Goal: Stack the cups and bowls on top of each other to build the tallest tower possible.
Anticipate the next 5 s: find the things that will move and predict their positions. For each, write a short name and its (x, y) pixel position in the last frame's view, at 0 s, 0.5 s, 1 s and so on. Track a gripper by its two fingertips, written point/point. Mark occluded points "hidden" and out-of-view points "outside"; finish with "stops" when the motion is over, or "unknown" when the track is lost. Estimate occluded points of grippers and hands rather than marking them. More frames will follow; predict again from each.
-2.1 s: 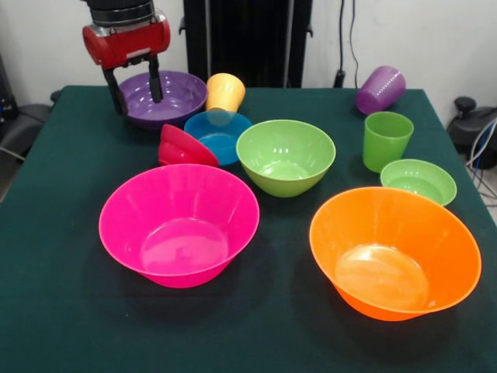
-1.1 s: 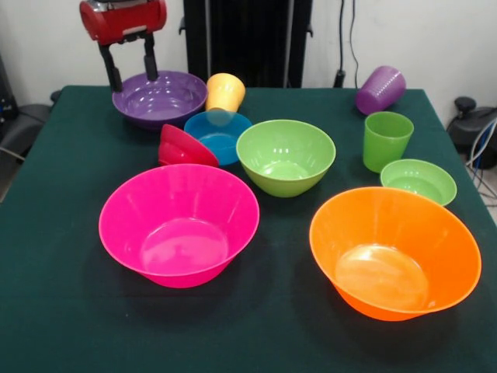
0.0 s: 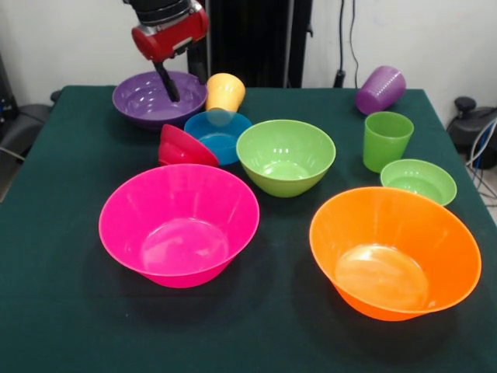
gripper: (205, 83)/(184, 96) (210, 87)/(191, 100) (210, 86)/(190, 99) (216, 90)/(197, 103) (236, 107)/(221, 119) (226, 123)/(210, 131) (206, 132)/(191, 139) (212, 136)/(197, 144) (218, 142)/(203, 152) (206, 143)/(192, 154) (200, 143)/(186, 153)

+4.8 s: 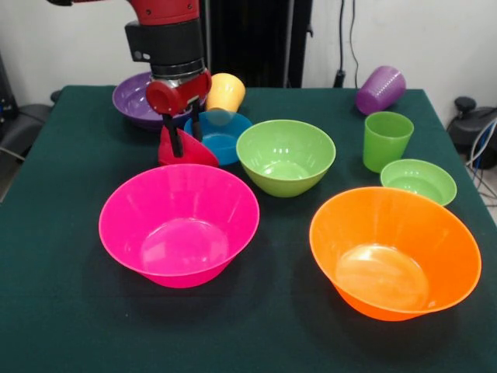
small red bowl: (186, 152) (187, 151) (185, 150) (189, 154) (199, 166) (203, 171) stops
gripper: (200, 142)/(186, 152) (204, 147)/(191, 157) (196, 153)/(181, 162) (193, 154)/(177, 163) (190, 148)/(171, 157) (180, 134)/(158, 142) (201, 138)/(183, 146) (218, 145)/(203, 153) (217, 151)/(204, 157) (227, 160)/(216, 166) (221, 168)/(211, 172)

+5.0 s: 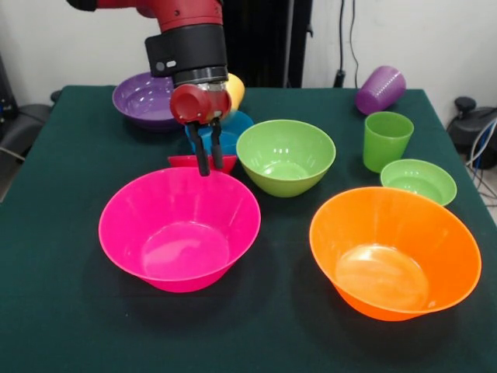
large pink bowl: (179, 228) (200, 228) (213, 218) (206, 214) (207, 220) (214, 231) (214, 231) (215, 231) (218, 234) (219, 238) (202, 242)
small red bowl: (203, 171) (188, 166) (182, 160) (195, 156) stops
gripper: (221, 168)/(211, 172) (203, 168)/(192, 172) (185, 171)/(173, 175) (187, 173)/(176, 178) (182, 173)/(169, 178) (177, 175)/(163, 179) (183, 179)/(168, 184) (191, 181)/(175, 187) (205, 181)/(191, 188) (217, 184)/(212, 187) (216, 186)/(216, 186)

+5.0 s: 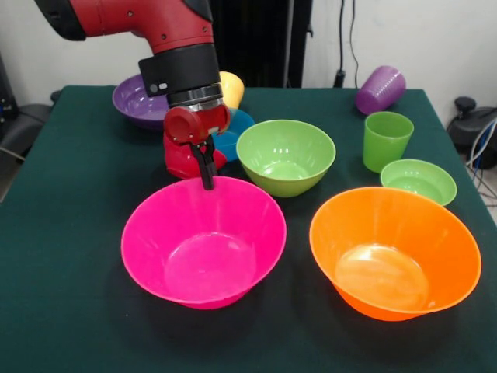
large pink bowl: (203, 242) (191, 236) (146, 184) (156, 143) (212, 114) (278, 64) (297, 51) (297, 67) (305, 84) (316, 83) (332, 81)
gripper: (216, 186)/(216, 186) (217, 183)/(217, 183) (186, 123)/(186, 123) (182, 76)/(182, 76) (223, 45)/(223, 45) outside outside (285, 4)/(285, 4) (286, 28)/(286, 28) (296, 27)/(296, 27) (308, 26)/(308, 26)

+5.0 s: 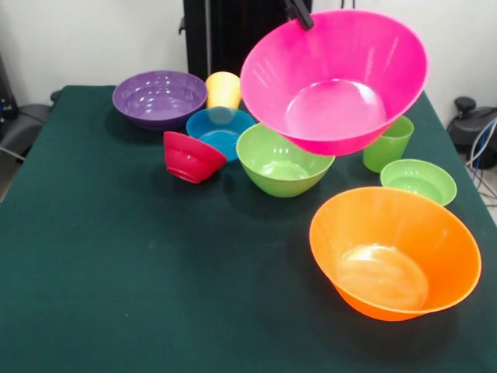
large pink bowl: (334, 81) (307, 110) (282, 130) (291, 121) (294, 119) (296, 124) (292, 128) (288, 125) (272, 115) (287, 95) (305, 93)
gripper: (308, 28)/(308, 28) (281, 58)/(281, 58) (255, 78)/(255, 78) (266, 71)/(266, 71) (278, 61)/(278, 61) (274, 72)/(274, 72) (265, 82)/(265, 82) (261, 77)/(261, 77) (263, 59)/(263, 59) (278, 37)/(278, 37) (289, 40)/(289, 40)

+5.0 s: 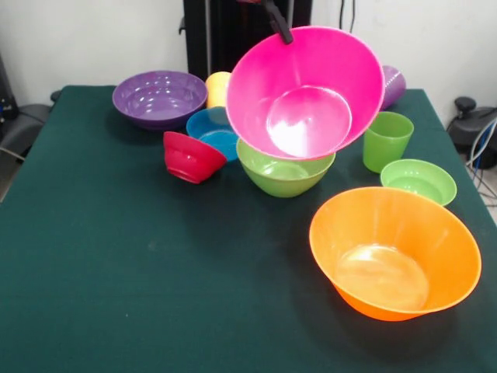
large pink bowl: (305, 93) (309, 107) (296, 116) (284, 118) (287, 119) (294, 119) (296, 119) (290, 122) (291, 123) (291, 125) (289, 131)
gripper: (289, 40)/(289, 40) (289, 55)/(289, 55) (276, 65)/(276, 65) (265, 67)/(265, 67) (268, 67)/(268, 67) (275, 67)/(275, 67) (279, 68)/(279, 68) (277, 66)/(289, 69) (284, 66)/(297, 69) (275, 67)/(288, 71) (241, 69)/(253, 77)

